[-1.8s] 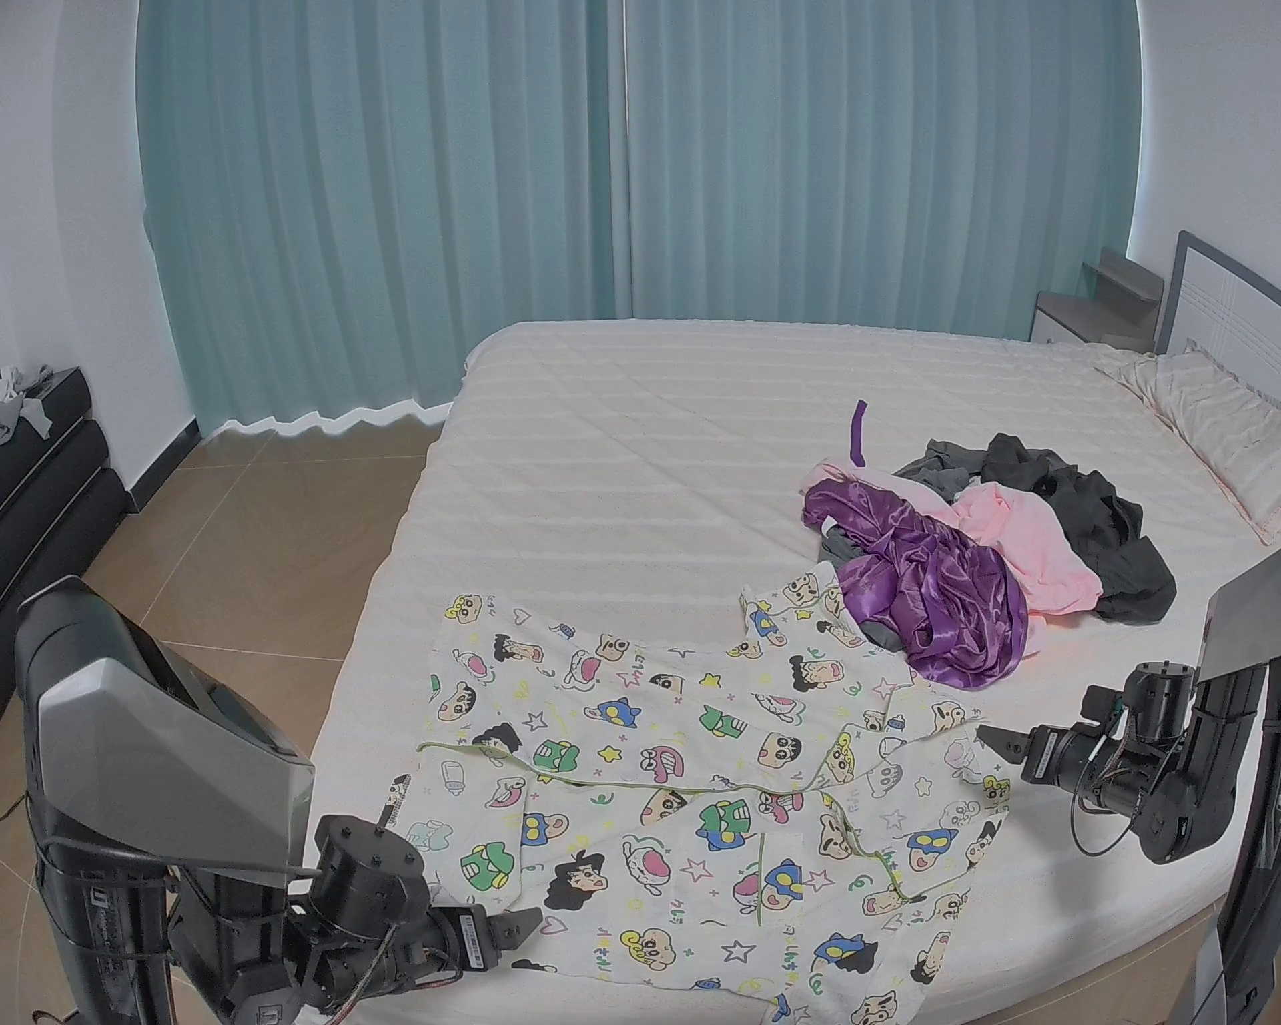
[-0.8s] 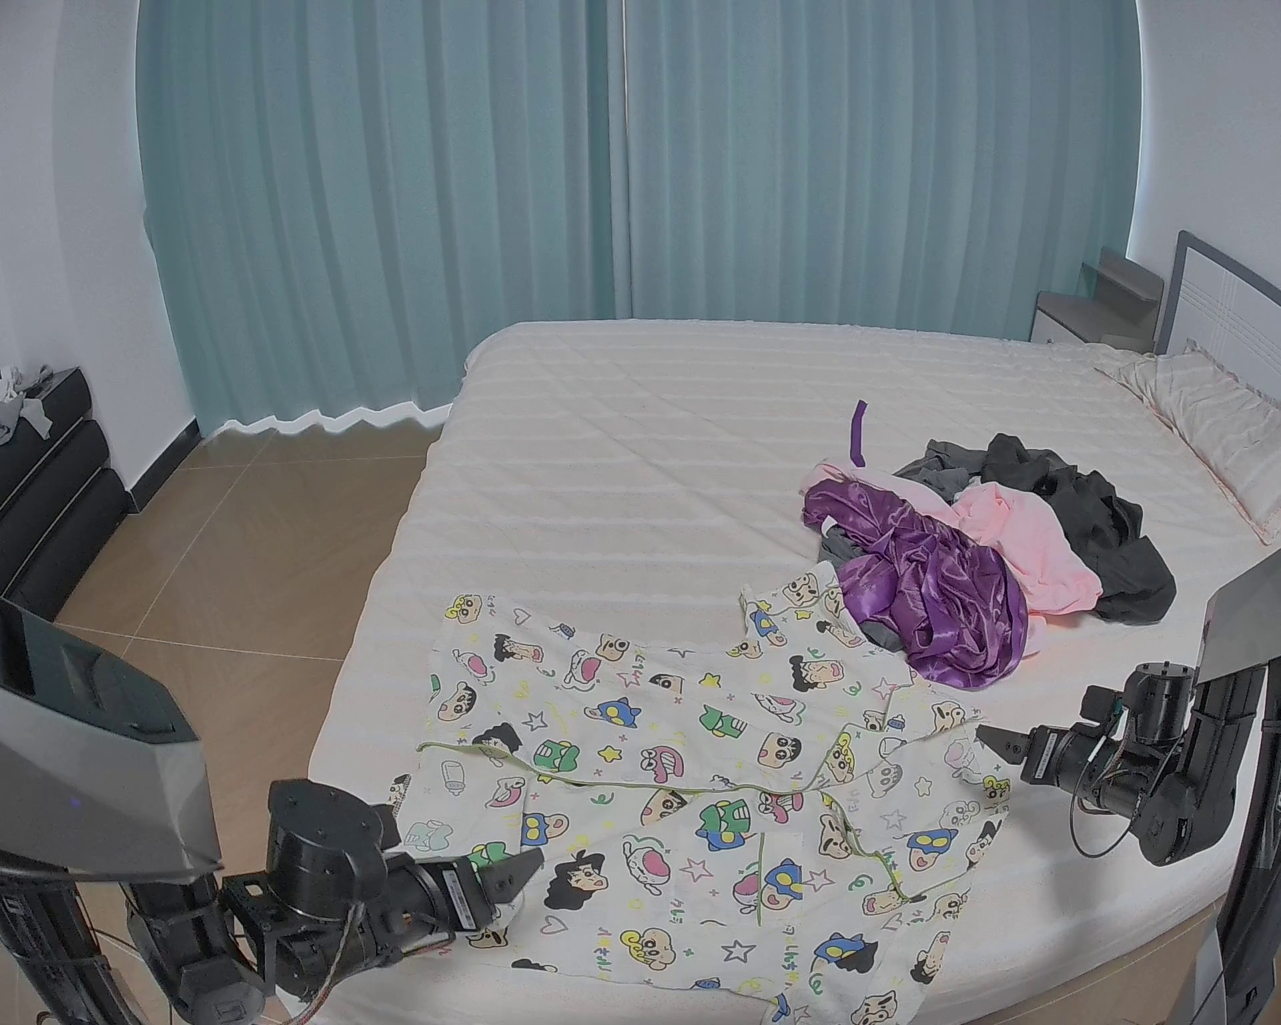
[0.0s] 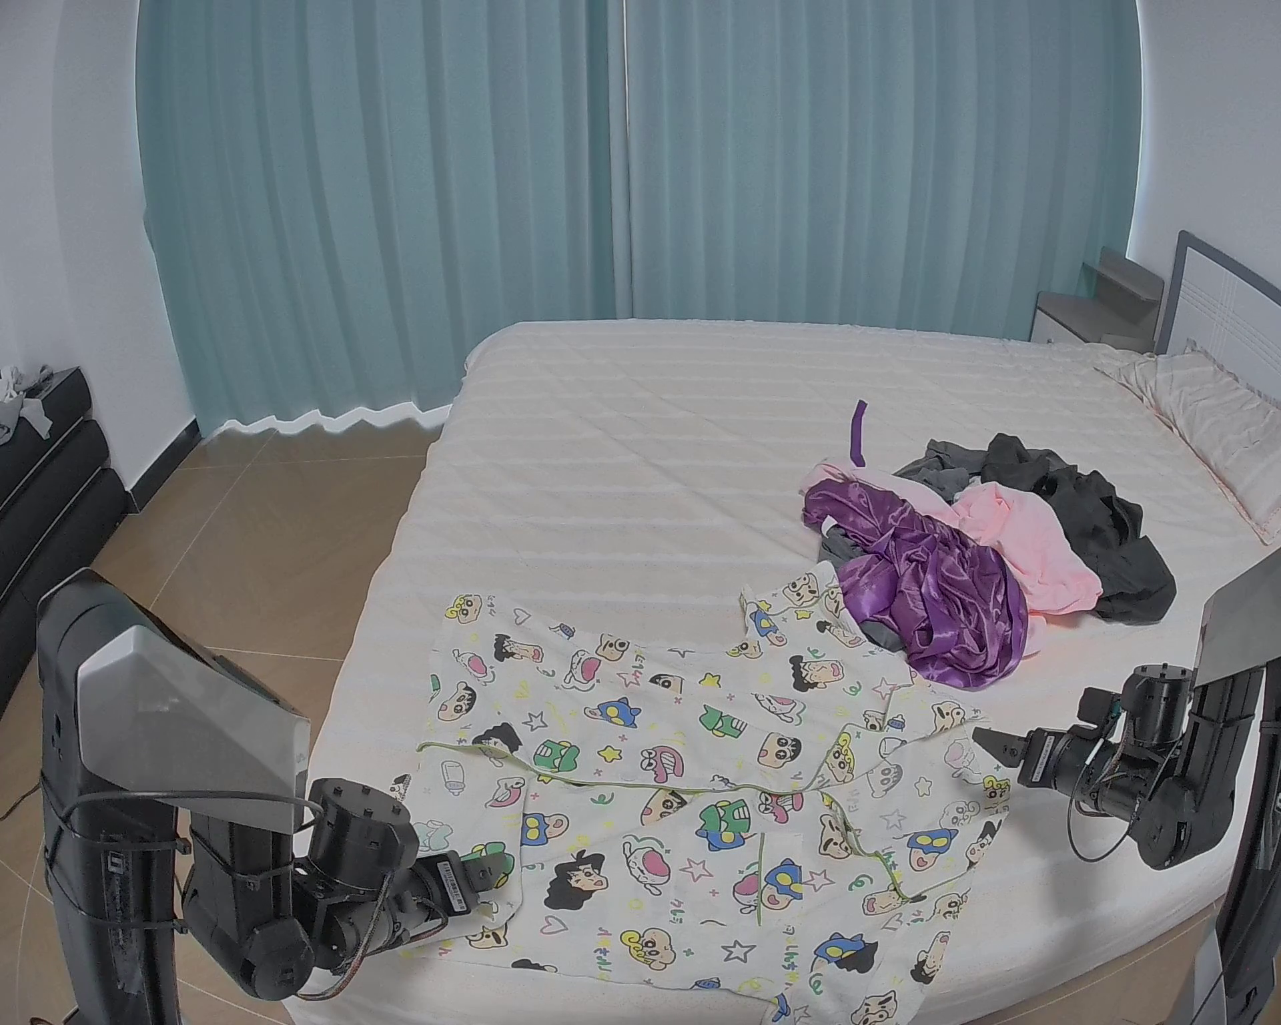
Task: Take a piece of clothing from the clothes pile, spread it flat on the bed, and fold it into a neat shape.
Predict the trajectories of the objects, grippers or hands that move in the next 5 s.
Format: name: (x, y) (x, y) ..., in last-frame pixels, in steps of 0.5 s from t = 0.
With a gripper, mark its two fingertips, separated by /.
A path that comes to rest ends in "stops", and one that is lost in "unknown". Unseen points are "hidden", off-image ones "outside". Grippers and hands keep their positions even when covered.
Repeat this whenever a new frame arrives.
robot's left gripper: (410, 874)/(498, 857) (438, 872)/(487, 863) (448, 843)/(451, 842) (405, 787)/(409, 786) (380, 781)/(445, 757) (375, 810)/(451, 781) (404, 816)/(447, 800) (403, 754)/(406, 752) (400, 703)/(403, 701) (383, 715)/(413, 700) (323, 729)/(386, 689)

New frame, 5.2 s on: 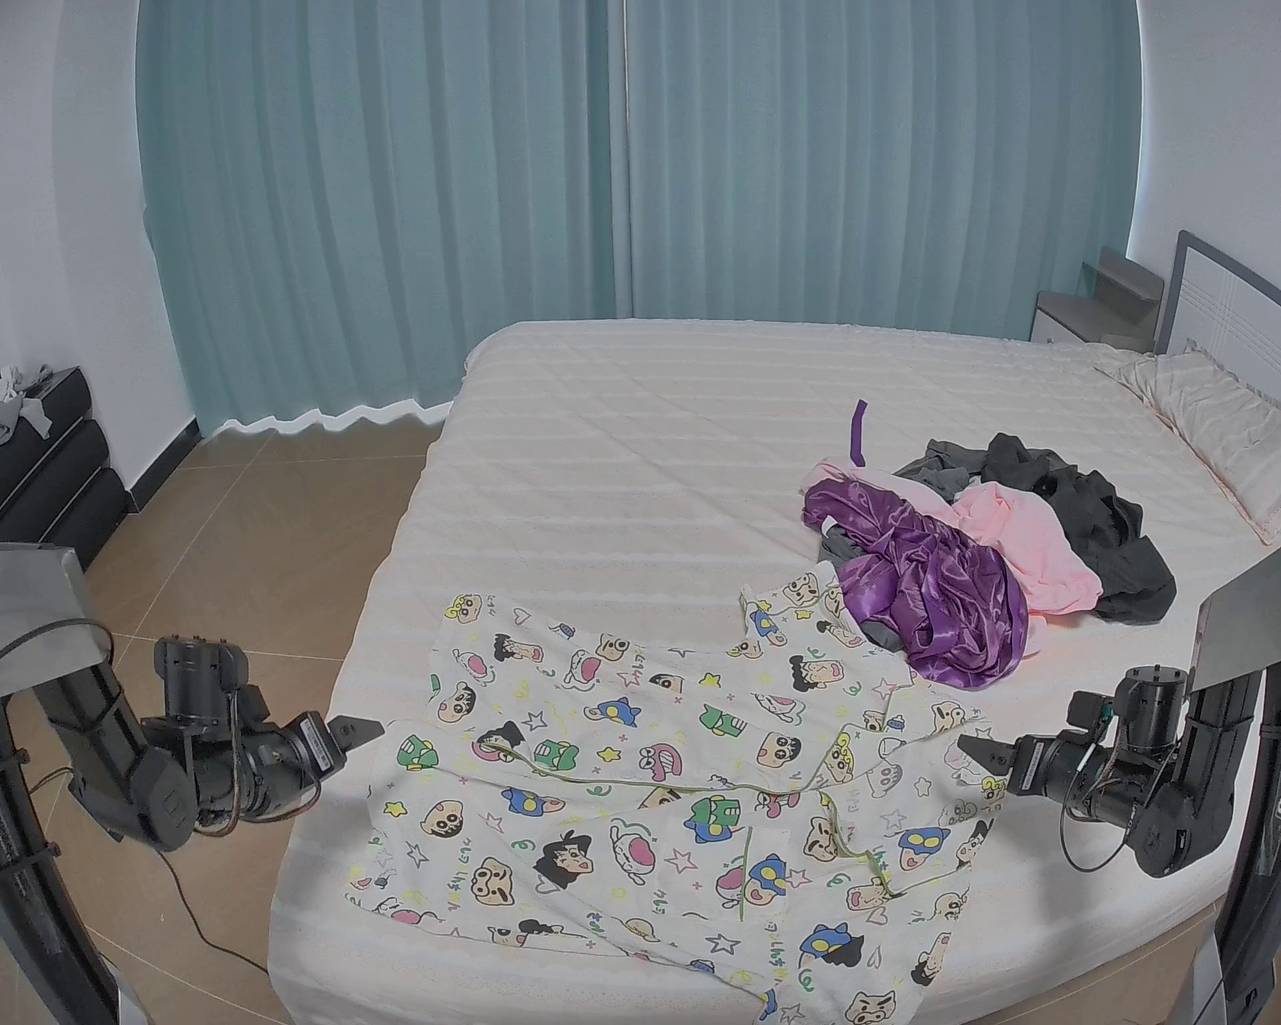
white cartoon-print pajama shirt: (691, 787) (691, 777) (691, 747) (691, 735) stops
purple satin garment: (927, 583) (925, 575) (915, 553) stops
pink garment: (995, 544) (991, 539) (979, 521) stops
robot's left gripper: (316, 772)/(379, 731) (348, 848)/(412, 800) (349, 861)/(417, 822) (367, 798)/(445, 783) (400, 803)/(471, 800) (354, 843)/(414, 845) (341, 828)/(400, 828) (359, 788)/(428, 775) (382, 794)/(451, 783) (409, 822)/(447, 818) (396, 851)/(399, 851)
robot's right gripper: (963, 739)/(1023, 742) (933, 805)/(994, 810) (918, 814)/(981, 816) (915, 815)/(979, 816) (917, 811)/(980, 812) (918, 809)/(981, 811) (918, 808)/(981, 810) (914, 804)/(976, 807) (914, 802)/(976, 805) (908, 807)/(970, 811) (896, 821)/(960, 824)

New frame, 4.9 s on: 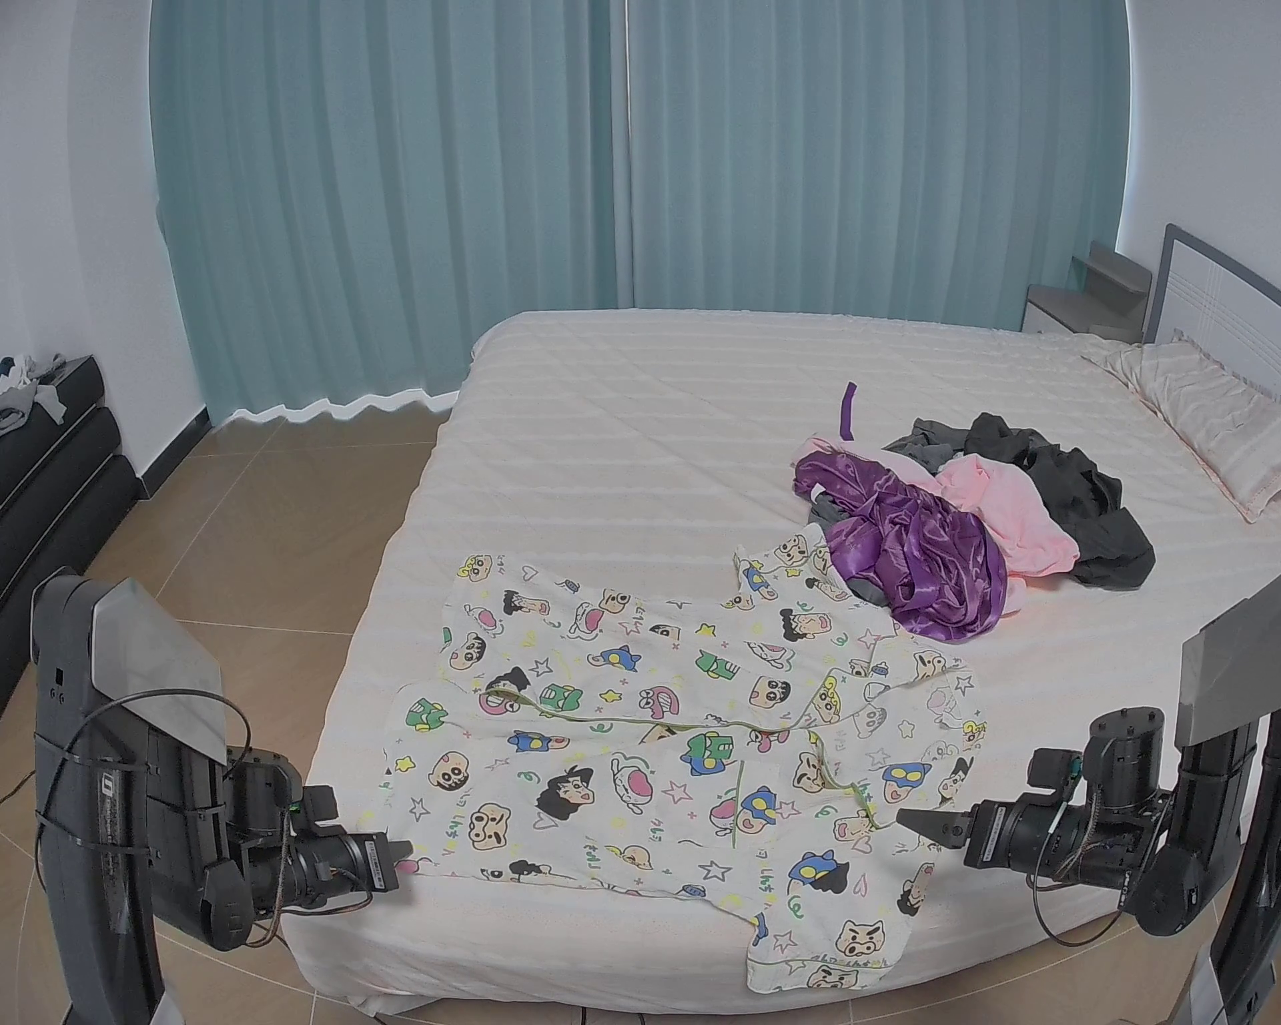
robot's left gripper: (403, 845)/(406, 845) (382, 881)/(385, 881) (387, 887)/(390, 887) (388, 888)/(391, 887) (402, 894)/(405, 893) (407, 895)/(410, 895) (407, 896)/(410, 896) (407, 896)/(410, 896) (407, 896)/(410, 895) (398, 880)/(401, 880) (389, 913)/(392, 913)
robot's right gripper: (902, 813)/(965, 817) (867, 853)/(936, 850) (855, 848)/(925, 855) (898, 787)/(900, 787) (910, 718)/(916, 720) (936, 737)/(999, 760) (878, 828)/(948, 832) (844, 881)/(918, 874) (886, 888)/(890, 887) (931, 916)/(935, 916) (946, 935)/(950, 934)

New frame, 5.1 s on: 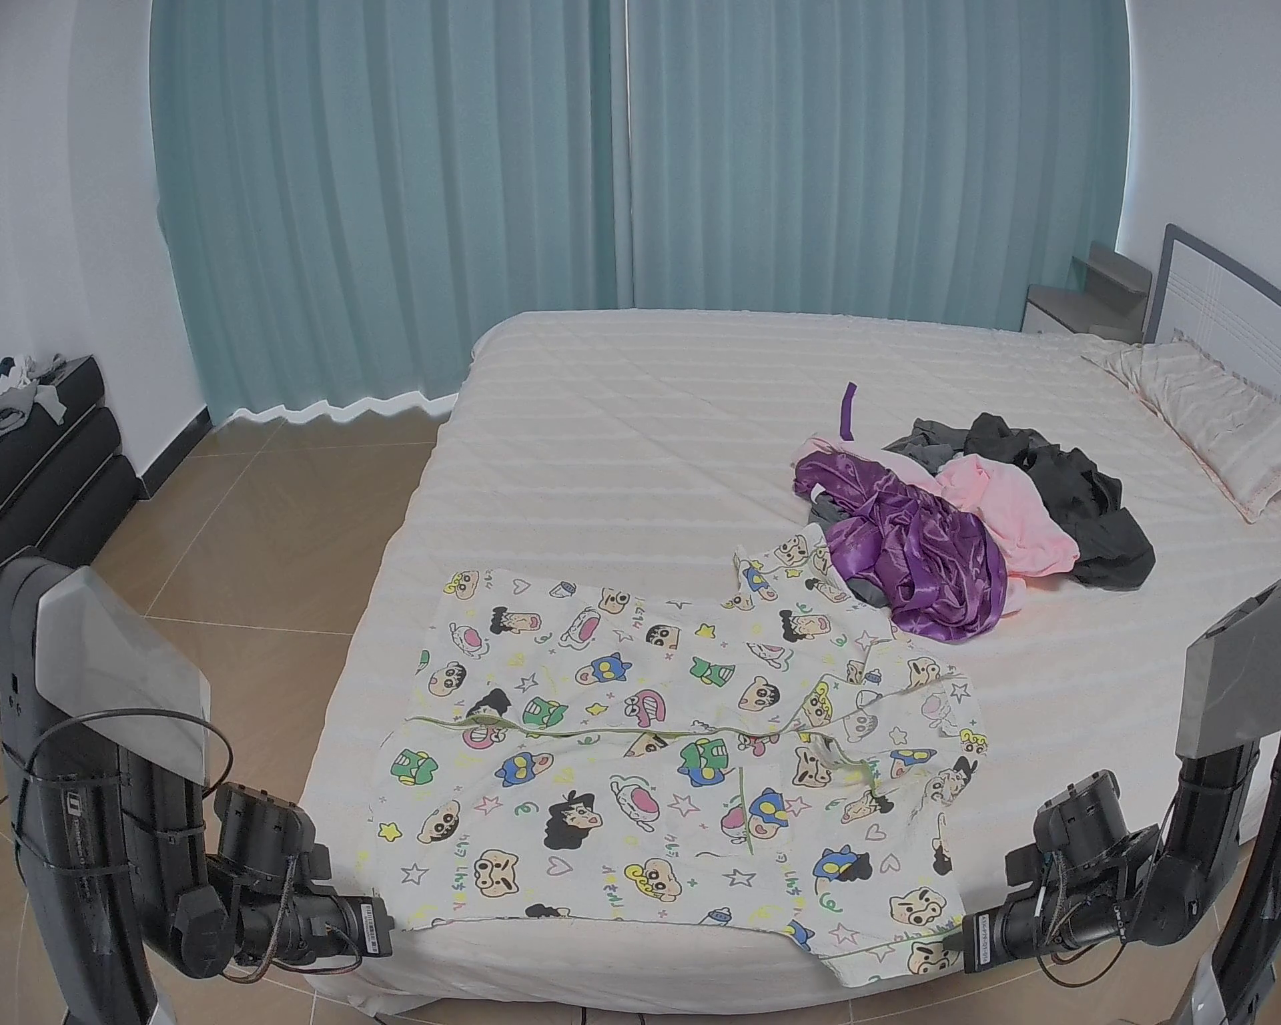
white cartoon-print pajama shirt: (680, 755) (680, 755) (680, 755) (680, 755) (680, 773) stops
robot's left gripper: (386, 922)/(390, 922) (376, 917)/(380, 918) (372, 903)/(375, 903) (351, 838)/(354, 837) (350, 797)/(353, 796) (332, 821)/(387, 797) (344, 884)/(419, 873) (315, 851)/(378, 893) (346, 880)/(394, 954) (364, 899)/(408, 973) (386, 946)/(389, 951)
robot's right gripper: (948, 942)/(952, 940) (949, 969)/(953, 968) (907, 966)/(986, 941) (920, 872)/(993, 868) (921, 867)/(994, 866) (920, 873)/(993, 871) stops

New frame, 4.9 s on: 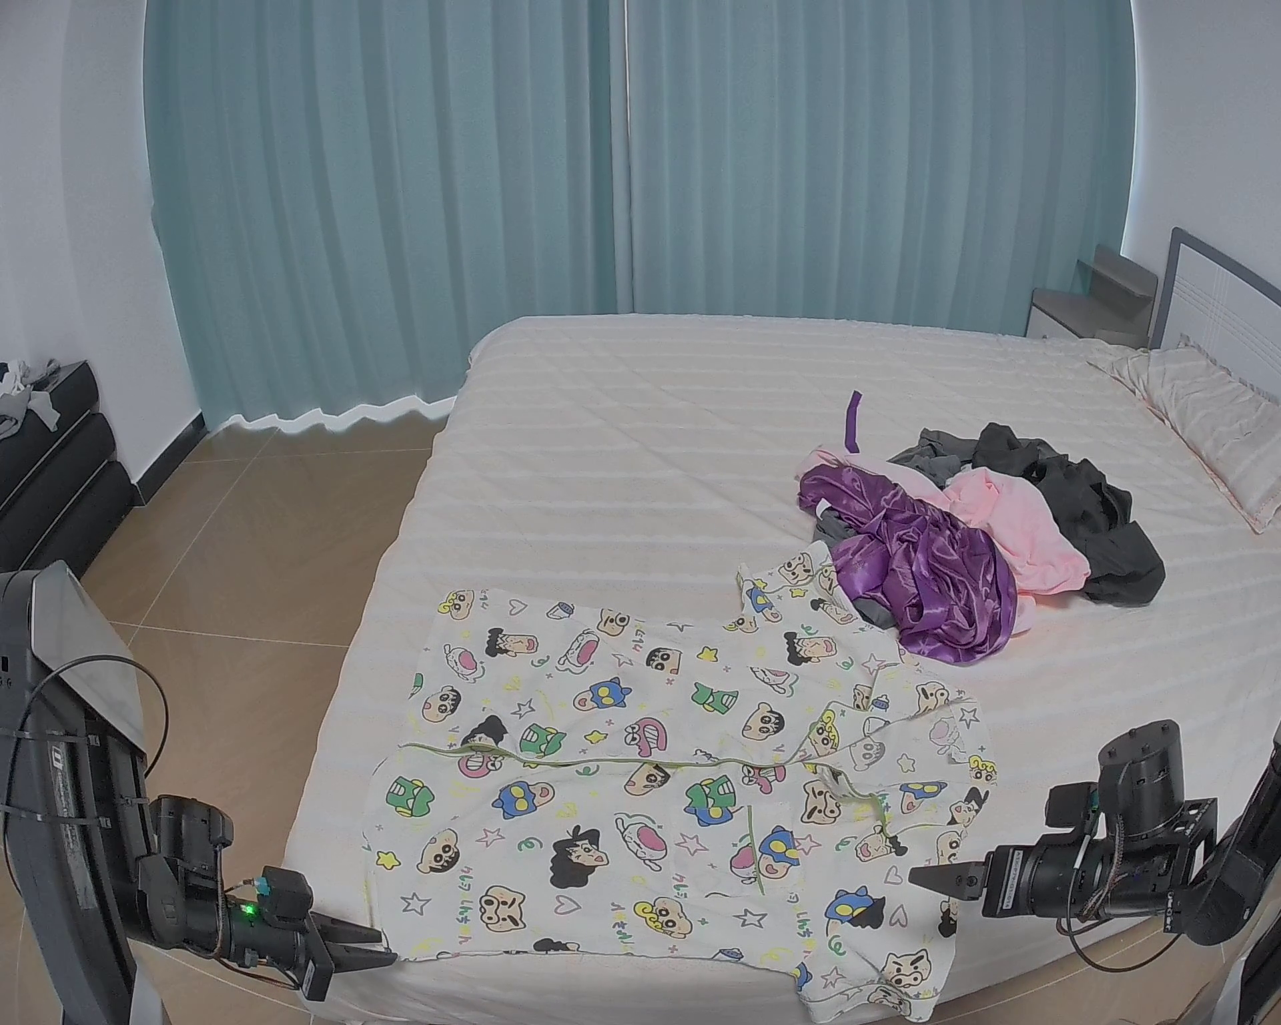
robot's left gripper: (383, 938)/(394, 957) (362, 929)/(365, 933) (353, 926)/(355, 929) (359, 926)/(365, 934) (348, 902)/(394, 969) (363, 916)/(406, 984) (365, 942)/(368, 947) (353, 936)/(355, 938) (332, 896)/(334, 898) (314, 776)/(317, 775) (347, 701)/(350, 698)
robot's right gripper: (914, 874)/(986, 874) (913, 875)/(985, 875) (911, 876)/(983, 875) (911, 876)/(983, 876) (909, 878)/(981, 877) (908, 878)/(981, 877) (908, 879)/(980, 878) (906, 880)/(978, 880) (908, 868)/(979, 870) (922, 801)/(988, 818) (917, 679)/(980, 721)

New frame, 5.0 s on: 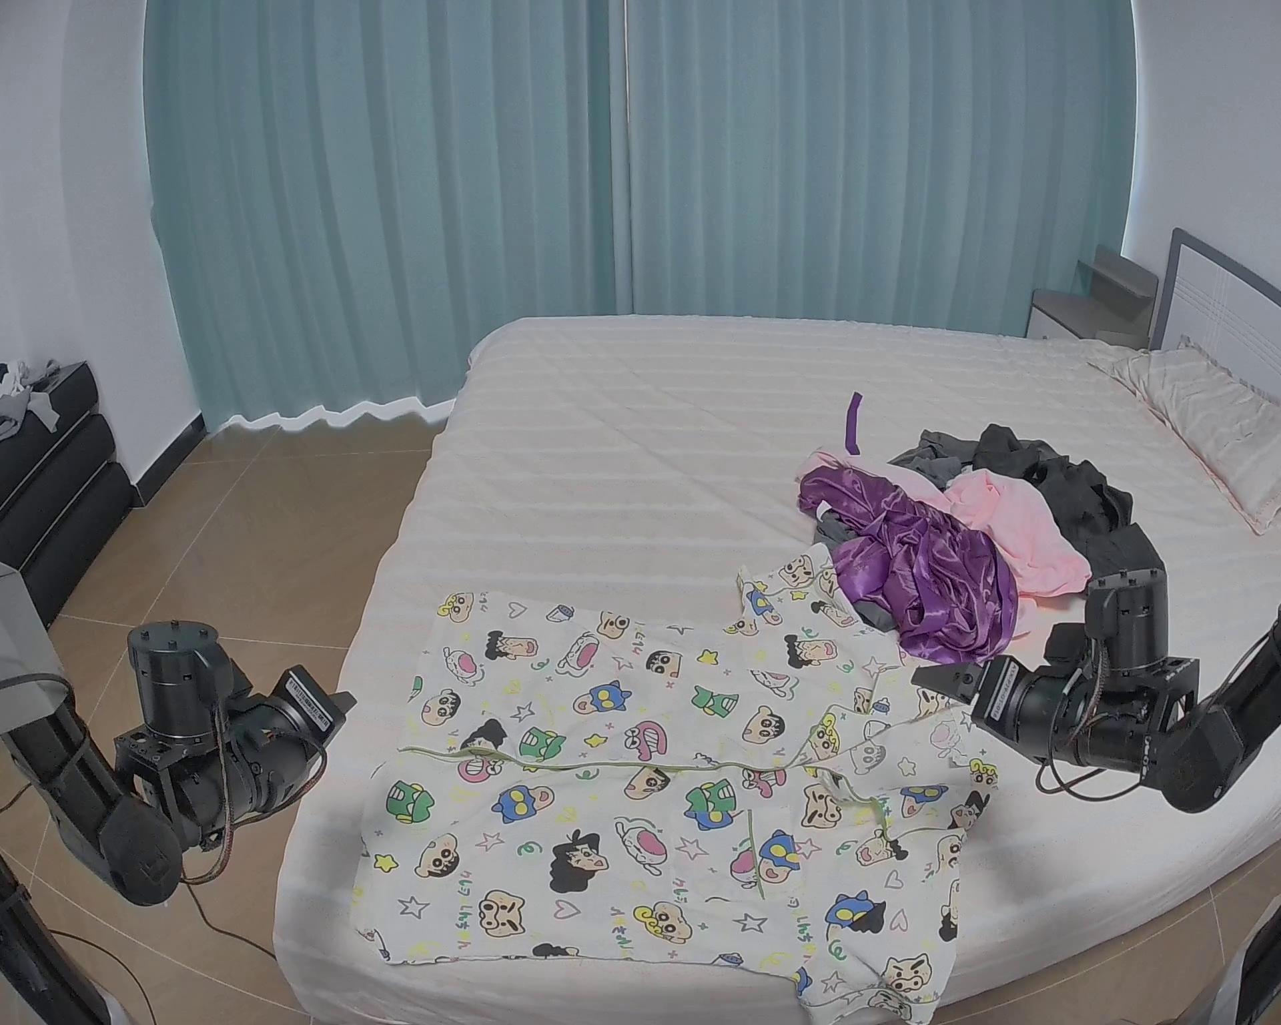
white cartoon-print pajama shirt: (680, 787) (683, 811) (663, 811) (644, 811) (629, 813) stops
purple satin garment: (921, 565) (927, 579) (910, 578) (893, 577) (880, 578) (880, 577) (892, 569) (905, 561) stops
pink garment: (987, 531) (995, 543) (982, 542) (969, 541) (958, 542) stops
robot's left gripper: (347, 701)/(350, 698) (367, 710)/(372, 703) (357, 752)/(402, 674) (378, 756)/(421, 675) (379, 757)/(423, 676) (378, 760)/(422, 680) (375, 763)/(419, 682) (374, 764)/(418, 684) (368, 759)/(411, 678) (331, 706)/(373, 628) (332, 724)/(371, 645)
robot's right gripper: (917, 679)/(980, 721) (886, 659)/(949, 706) (883, 624)/(947, 675) (904, 612)/(960, 670) (872, 615)/(926, 673) (840, 610)/(894, 663) (915, 590)/(918, 593) (1002, 568)/(1007, 577) (971, 545)/(1022, 595) (898, 529)/(960, 574) (781, 592)/(849, 624)

